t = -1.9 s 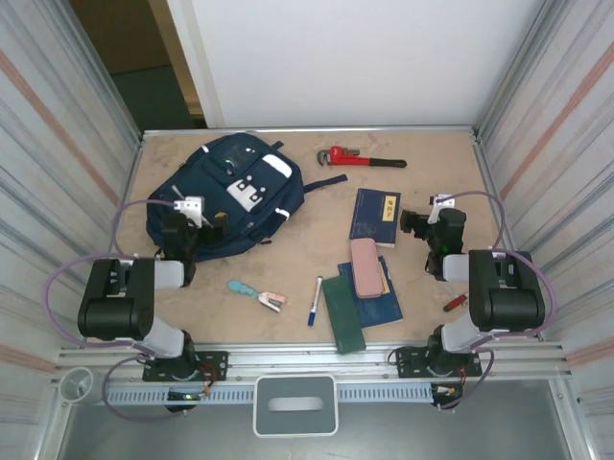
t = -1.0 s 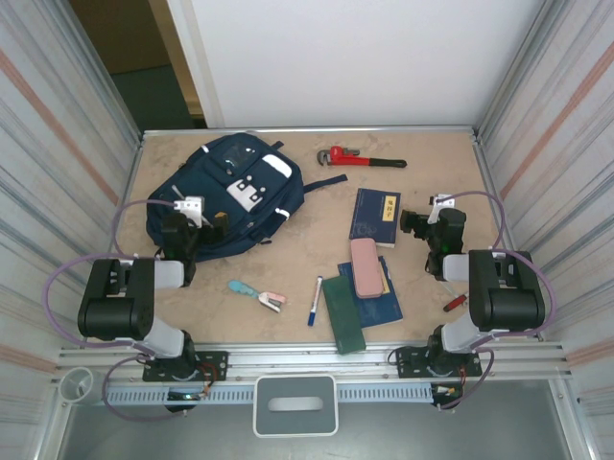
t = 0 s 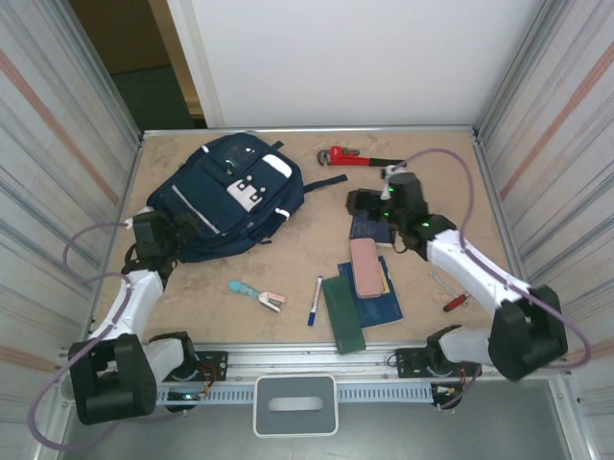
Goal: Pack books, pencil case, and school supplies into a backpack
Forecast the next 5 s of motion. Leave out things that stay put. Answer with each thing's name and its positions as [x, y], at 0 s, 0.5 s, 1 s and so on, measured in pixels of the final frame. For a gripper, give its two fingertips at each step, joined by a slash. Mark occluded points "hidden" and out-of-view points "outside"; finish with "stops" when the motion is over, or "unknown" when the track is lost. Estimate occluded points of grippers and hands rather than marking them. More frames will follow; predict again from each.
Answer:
navy blue backpack: [227, 196] [236, 192] [250, 189] [267, 188] [280, 184] [279, 181] [273, 180] [272, 180] [272, 180] [270, 181] [267, 182]
left gripper: [189, 215]/[198, 231] [199, 220]/[206, 232] [210, 218]/[215, 228] [222, 211]/[226, 219] [229, 192]/[233, 201] [244, 210]/[248, 224] [275, 243]/[275, 256] [274, 232]/[275, 244] [275, 223]/[276, 229] [265, 226]/[266, 230] [252, 230]/[253, 234]
right gripper: [349, 194]/[349, 212] [309, 197]/[310, 210] [298, 195]/[300, 207] [307, 190]/[308, 201] [313, 192]/[315, 203] [310, 192]/[313, 202] [303, 188]/[306, 196] [302, 188]/[305, 195] [303, 188]/[306, 195] [305, 186]/[308, 193] [308, 184]/[310, 190]

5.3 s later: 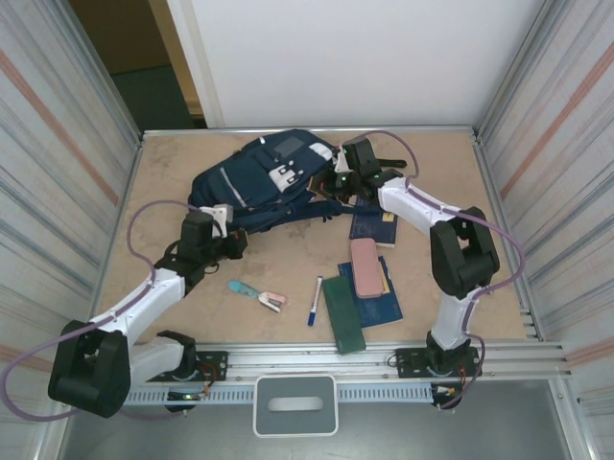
navy blue backpack: [266, 182] [256, 186] [257, 187] [259, 189] [264, 192] [261, 192] [254, 194] [256, 194] [264, 194] [270, 197] [270, 198]
left gripper: [244, 232]/[246, 237] [259, 237]/[261, 241] [262, 240]/[263, 244] [253, 242]/[254, 247] [245, 245]/[246, 250] [256, 245]/[257, 249] [269, 243]/[270, 248] [267, 244]/[267, 249] [253, 247]/[254, 252] [264, 250]/[265, 255] [266, 250]/[267, 255]
right gripper: [310, 183]/[311, 189] [318, 183]/[335, 199] [289, 209]/[313, 225] [302, 206]/[305, 213] [310, 195]/[312, 201] [309, 181]/[315, 189] [305, 182]/[322, 196] [286, 214]/[303, 226] [304, 207]/[306, 213] [304, 209]/[319, 219] [308, 218]/[319, 227]

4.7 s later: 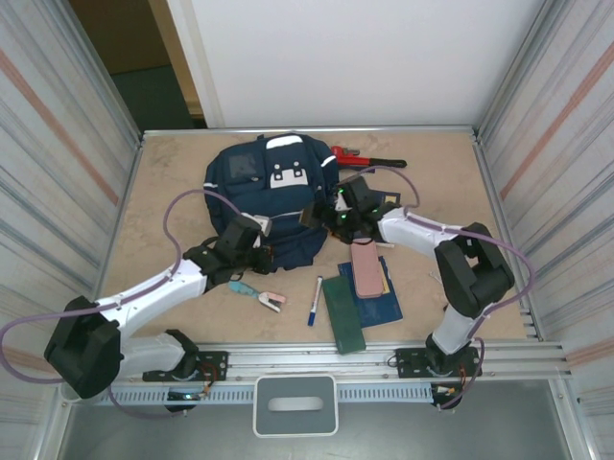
navy blue backpack: [272, 199] [269, 196] [267, 192] [262, 193] [256, 197] [252, 200] [248, 202] [251, 200] [254, 202] [259, 203] [262, 197]
left gripper: [272, 252]/[273, 257] [262, 248]/[263, 253] [263, 243]/[264, 248] [262, 241]/[263, 246] [266, 243]/[267, 248] [271, 249]/[271, 253] [267, 245]/[268, 250] [263, 235]/[267, 242] [257, 249]/[259, 255] [254, 254]/[256, 260] [270, 251]/[271, 256]
right gripper: [301, 217]/[324, 230] [313, 219]/[315, 225] [315, 206]/[316, 212] [312, 209]/[313, 215] [307, 216]/[308, 222] [305, 221]/[306, 227] [299, 223]/[300, 229] [300, 225]/[301, 231] [305, 226]/[306, 232] [312, 219]/[313, 225] [315, 202]/[318, 210]

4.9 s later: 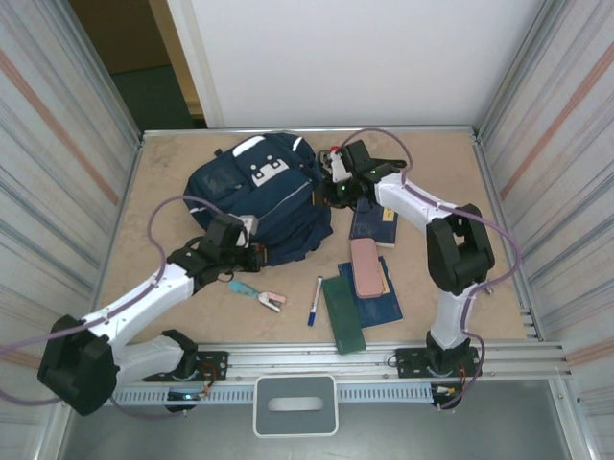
navy blue backpack: [261, 196] [266, 197] [265, 197] [278, 196] [275, 196] [274, 196] [274, 196] [268, 196] [265, 199] stops
left gripper: [265, 251]/[266, 256] [290, 250]/[290, 255] [287, 247]/[287, 252] [221, 243]/[224, 250] [251, 254]/[256, 264] [270, 256]/[273, 266] [273, 254]/[274, 261] [246, 251]/[247, 255] [238, 240]/[242, 248] [287, 232]/[286, 246] [306, 224]/[301, 238]
right gripper: [313, 196]/[314, 202] [323, 222]/[335, 240] [318, 230]/[320, 237] [336, 213]/[337, 219] [330, 211]/[331, 218] [327, 211]/[328, 218] [327, 212]/[328, 218] [325, 214]/[326, 220] [320, 222]/[321, 228] [325, 228]/[326, 235] [341, 226]/[343, 235]

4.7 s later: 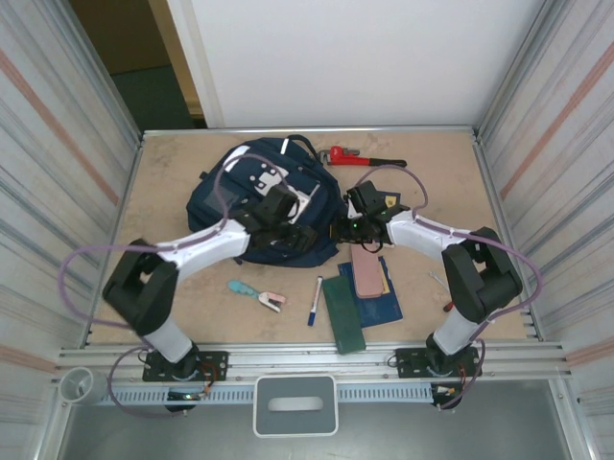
dark blue book with yellow label: [375, 217] [375, 217] [375, 217] [376, 214] [378, 200] [380, 187] [367, 182] [349, 180] [331, 178] [345, 181] [366, 185]
left gripper: [317, 231]/[310, 247] [299, 219]/[294, 231] [281, 207]/[279, 215] [267, 198]/[267, 203] [268, 200]/[268, 205] [269, 203]/[269, 207] [282, 200]/[282, 205] [298, 196]/[297, 200] [313, 192]/[312, 196] [312, 201]/[309, 206] [306, 214]/[303, 219]
right gripper: [330, 228]/[331, 236] [348, 224]/[350, 234] [366, 221]/[369, 232] [382, 215]/[385, 227] [387, 200]/[389, 210] [392, 186]/[393, 192] [378, 186]/[378, 192] [358, 190]/[359, 195] [339, 194]/[340, 199] [352, 194]/[354, 199] [373, 194]/[375, 199]

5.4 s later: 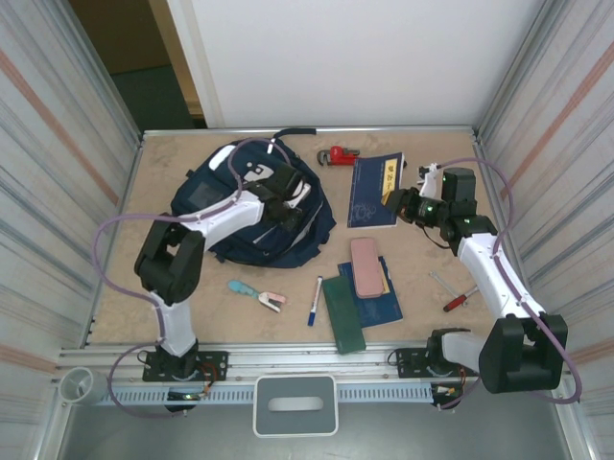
dark blue book with yellow label: [375, 191] [315, 199] [278, 204] hidden hidden hidden hidden hidden hidden hidden hidden
pink pencil case: [366, 267] [366, 267] [366, 267] [366, 267] [366, 267] [366, 267] [372, 237] [370, 214] stops
green flat pouch: [343, 314] [343, 314] [343, 314] [343, 314] [343, 314] [343, 314] [343, 314] [343, 314] [343, 314] [339, 311] [319, 297]
white marker with blue cap: [315, 301] [315, 301] [315, 301] [315, 301] [315, 301] [315, 301] [315, 301] [315, 301] [315, 301] [305, 300] [295, 298]
left gripper: [300, 216]/[297, 220] [273, 190]/[272, 195] [259, 175]/[259, 180] [259, 173]/[259, 178] [268, 178]/[268, 183] [269, 187]/[269, 192] [271, 190]/[271, 195] [277, 201]/[277, 207] [283, 219]/[283, 225] [280, 218]/[280, 224] [274, 218]/[274, 224]
right gripper: [382, 198]/[384, 203] [322, 201]/[324, 206] [274, 199]/[276, 205] [275, 192]/[284, 205] [326, 219]/[331, 233] [346, 261]/[372, 262] [357, 239]/[385, 240] [349, 216]/[388, 219] [323, 312]/[354, 306] [324, 304]/[345, 299] [305, 273]/[325, 271]

